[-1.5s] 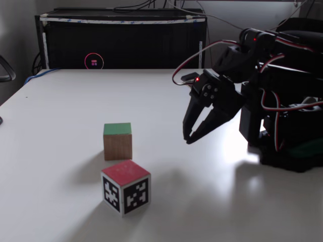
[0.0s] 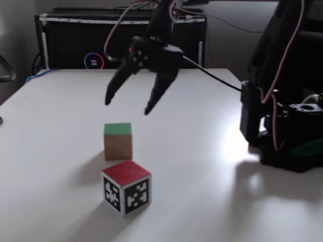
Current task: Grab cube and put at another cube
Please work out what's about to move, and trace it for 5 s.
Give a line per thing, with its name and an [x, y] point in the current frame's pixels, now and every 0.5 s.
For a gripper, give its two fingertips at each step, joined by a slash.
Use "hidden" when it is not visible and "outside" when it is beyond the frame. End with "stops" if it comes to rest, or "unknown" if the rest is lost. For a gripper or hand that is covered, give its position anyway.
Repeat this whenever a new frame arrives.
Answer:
green-topped wooden cube: [118, 141] [118, 141] [120, 141] [121, 138] [120, 132] [119, 129] [121, 142] [121, 150] [124, 153] [131, 152] [129, 155]
black robot gripper: [107, 104]/[146, 114] [103, 122]/[145, 129] [99, 136]/[139, 140] [99, 138]/[137, 142] [98, 131]/[138, 136] [97, 128]/[139, 133] [97, 144]/[142, 143] [97, 153]/[142, 151] [100, 157]/[146, 152] [101, 161]/[151, 151] [96, 142]/[150, 143]

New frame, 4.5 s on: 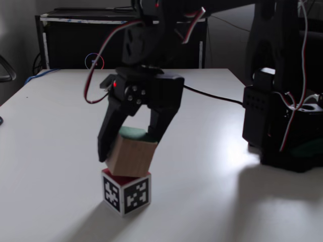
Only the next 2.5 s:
black robot gripper: [101, 161]/[151, 151] [96, 142]/[150, 143] [153, 114]/[165, 117] [171, 120]/[175, 123] [180, 133]/[184, 137] [188, 144]/[191, 148]

